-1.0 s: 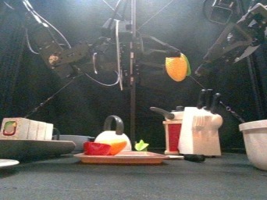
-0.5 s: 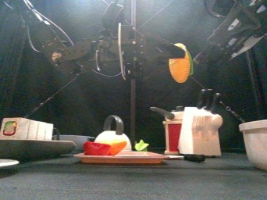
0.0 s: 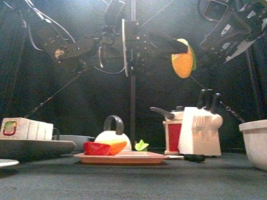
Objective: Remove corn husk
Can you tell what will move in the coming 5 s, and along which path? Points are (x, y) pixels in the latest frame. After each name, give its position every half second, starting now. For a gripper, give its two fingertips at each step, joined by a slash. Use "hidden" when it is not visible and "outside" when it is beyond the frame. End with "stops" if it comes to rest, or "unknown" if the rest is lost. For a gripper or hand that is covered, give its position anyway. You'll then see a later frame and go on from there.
yellow toy corn cob: (182, 59) (184, 56) (184, 53) (183, 53) (184, 54) (185, 54) (187, 53) (188, 52) (187, 52) (187, 55) (187, 56)
green toy corn husk: (192, 57) (195, 54) (193, 54) (192, 54) (193, 55) (195, 54) (197, 53) (198, 53) stops
left gripper: (187, 49)/(182, 56) (189, 46)/(184, 53) (190, 43)/(184, 51) (190, 43)/(184, 51) (190, 44)/(184, 52) (191, 44)/(186, 52) (194, 43)/(188, 50) (195, 42)/(189, 50) (194, 42)/(188, 50) (193, 45)/(187, 52) (193, 45)/(187, 51)
right gripper: (200, 45)/(196, 66) (198, 44)/(194, 64) (196, 46)/(193, 61) (195, 49)/(193, 59) (196, 51)/(195, 57) (197, 47)/(196, 58) (197, 44)/(196, 59) (197, 42)/(197, 59) (198, 42)/(197, 58) (197, 44)/(198, 57) (198, 46)/(200, 55)

